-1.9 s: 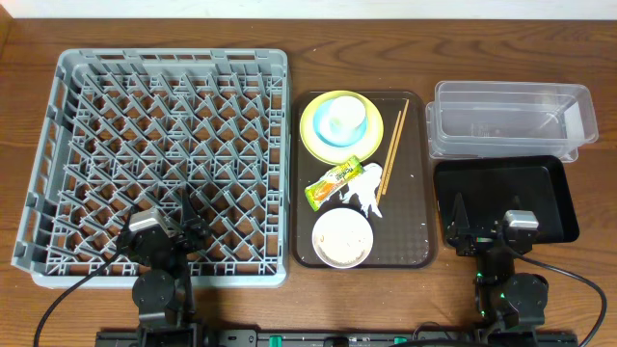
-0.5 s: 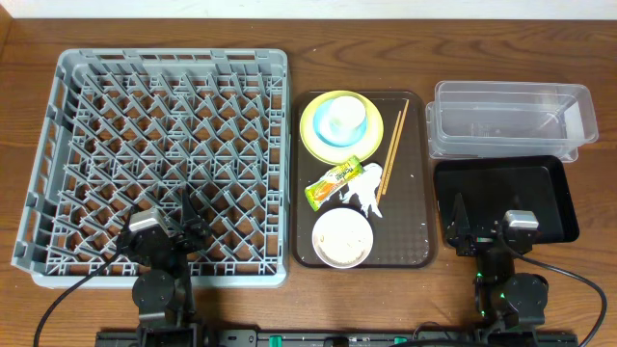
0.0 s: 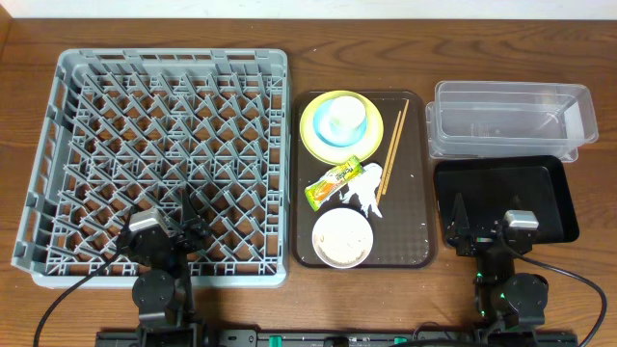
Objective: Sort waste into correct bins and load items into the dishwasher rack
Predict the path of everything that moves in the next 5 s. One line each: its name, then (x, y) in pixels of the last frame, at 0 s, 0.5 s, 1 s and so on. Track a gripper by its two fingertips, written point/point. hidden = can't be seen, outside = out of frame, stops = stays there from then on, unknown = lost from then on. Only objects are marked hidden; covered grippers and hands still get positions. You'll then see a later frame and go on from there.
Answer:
robot's left gripper: (136, 209)/(183, 193) (140, 207)/(186, 192) (158, 179)/(210, 182) (204, 94)/(247, 106) (252, 130)/(268, 125) (289, 166)/(302, 166) (287, 166)/(323, 171) (277, 176)/(317, 181) (281, 181)/(308, 184) (286, 199)/(298, 200) (326, 198)/(344, 201)

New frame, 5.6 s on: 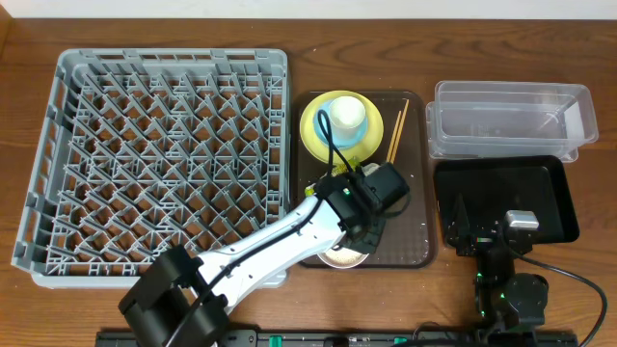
robot's left gripper: (348, 235)/(362, 239) (355, 233)/(368, 238) (289, 168)/(309, 167) (281, 118)/(301, 115) (348, 121)/(358, 122) (358, 112)/(369, 114) (362, 106)/(372, 108) (358, 115)/(368, 117) (359, 112)/(360, 112) (338, 63)/(339, 63) (251, 32)/(252, 31)

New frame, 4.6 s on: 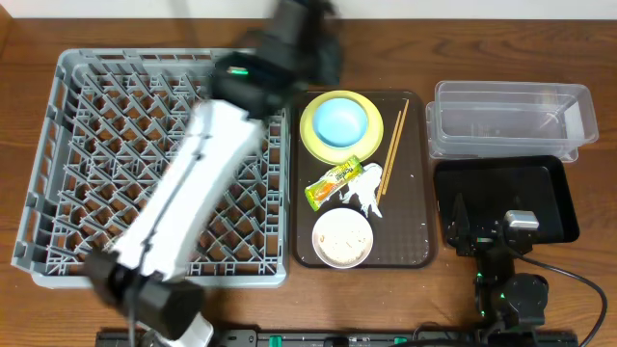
white cup: hidden hidden (260, 77) (254, 79) (244, 83) (236, 93) (234, 102) stops
robot's left gripper: (317, 47)/(318, 47) (248, 40)/(248, 39) (248, 62)/(249, 61) (240, 71)/(240, 69) (225, 82)/(227, 74) (194, 78)/(203, 65) (229, 71)/(248, 64) (324, 101)/(343, 102) (337, 115)/(352, 117) (355, 122)/(370, 125) (359, 128)/(373, 131)

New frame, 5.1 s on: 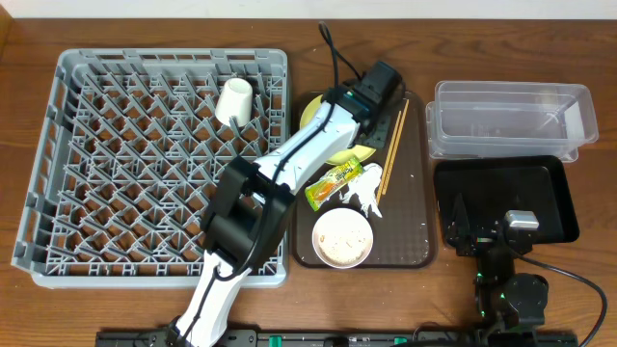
light blue bowl: (339, 122) (338, 122) (329, 116) (296, 97) (274, 102) (263, 114) (260, 121) (264, 127) (258, 135) stops
robot's left gripper: (360, 131)/(373, 134) (358, 131)/(369, 134) (362, 127)/(363, 127) (310, 79)/(311, 79) (283, 97)/(284, 96) (258, 109)/(258, 107) (256, 103)/(256, 101) (268, 115)/(268, 113) (249, 122)/(250, 111) (214, 123)/(222, 107) (211, 112)/(216, 108)

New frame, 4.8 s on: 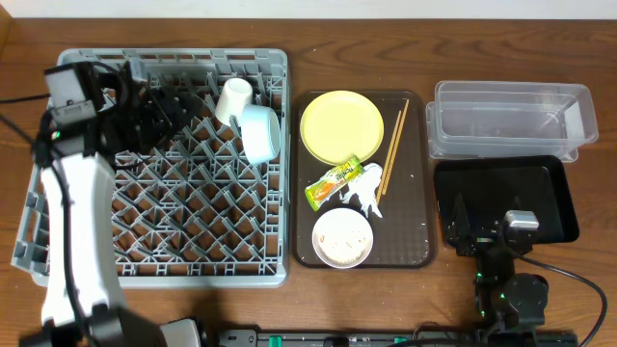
light blue bowl: (260, 134) (260, 134) (254, 136) (244, 137) (241, 139) (238, 141) (235, 145) stops
robot's left gripper: (189, 115)/(200, 104) (253, 124)/(259, 122) (237, 128)/(245, 124) (218, 134)/(233, 127) (207, 146)/(232, 134) (213, 117)/(234, 108) (230, 103)/(239, 100) (230, 112)/(238, 109) (223, 102)/(235, 98) (250, 129)/(275, 127) (224, 139)/(262, 136)

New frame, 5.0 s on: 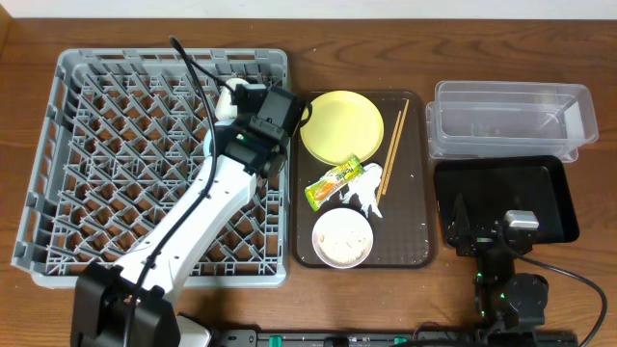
light blue bowl: (232, 147) (232, 147) (232, 147) hidden hidden hidden (239, 166) stops
robot's left gripper: (224, 139)/(262, 136) (226, 144)/(265, 141) (219, 148)/(257, 146) (216, 151)/(255, 150) (228, 166)/(240, 163) (233, 161)/(241, 159) (243, 137)/(267, 131) (322, 148)/(346, 149) (380, 162)/(399, 166) (380, 171)/(397, 176) (381, 123)/(397, 127)

